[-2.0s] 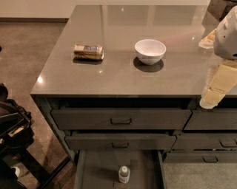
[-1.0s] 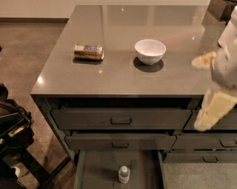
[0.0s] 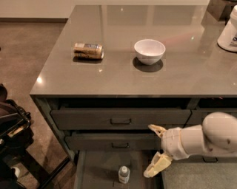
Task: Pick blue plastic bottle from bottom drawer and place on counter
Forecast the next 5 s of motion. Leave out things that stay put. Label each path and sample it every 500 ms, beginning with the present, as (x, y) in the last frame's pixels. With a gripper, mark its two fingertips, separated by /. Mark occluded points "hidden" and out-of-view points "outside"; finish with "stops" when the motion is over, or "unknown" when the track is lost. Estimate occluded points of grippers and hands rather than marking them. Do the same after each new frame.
robot gripper: (146, 175)/(149, 126) (138, 174)/(146, 128) (136, 174)/(145, 130) (125, 182)/(138, 141) (119, 184)/(134, 147) (116, 184)/(132, 149) (112, 183)/(129, 151) (114, 179)/(131, 150) (115, 177)/(133, 151) (114, 180)/(132, 155) (113, 180)/(130, 158)

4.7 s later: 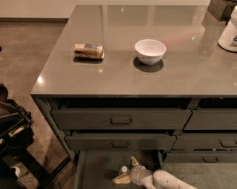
clear plastic bottle with white cap: (124, 175) (124, 175) (124, 174) (124, 173) (124, 172) (129, 167) (134, 161) (141, 157) (141, 157) (145, 155) (157, 148)
robot gripper: (113, 181)/(132, 157) (112, 179)/(129, 159) (113, 177)/(128, 160) (115, 175)/(126, 161) (116, 172)/(125, 162) (121, 167)/(130, 157) (125, 161)/(136, 152) (131, 157)/(144, 147) (130, 157)/(143, 147) (134, 155)/(147, 144) (145, 148)/(158, 137)

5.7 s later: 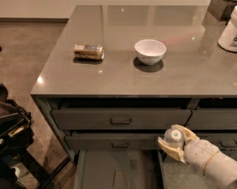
clear plastic bottle with white cap: (174, 139) (176, 136) (186, 127) (200, 113) (203, 105) (200, 92) (183, 74) (158, 57) (136, 57) stops
robot gripper: (159, 139)/(173, 126) (161, 137)/(175, 123) (169, 129)/(183, 111) (178, 117)/(195, 94) (180, 109)/(197, 85) (179, 97)/(194, 73) (167, 77)/(179, 56) (147, 60)/(155, 41) (128, 58)/(133, 42) (127, 59)/(133, 42) (126, 60)/(133, 42)

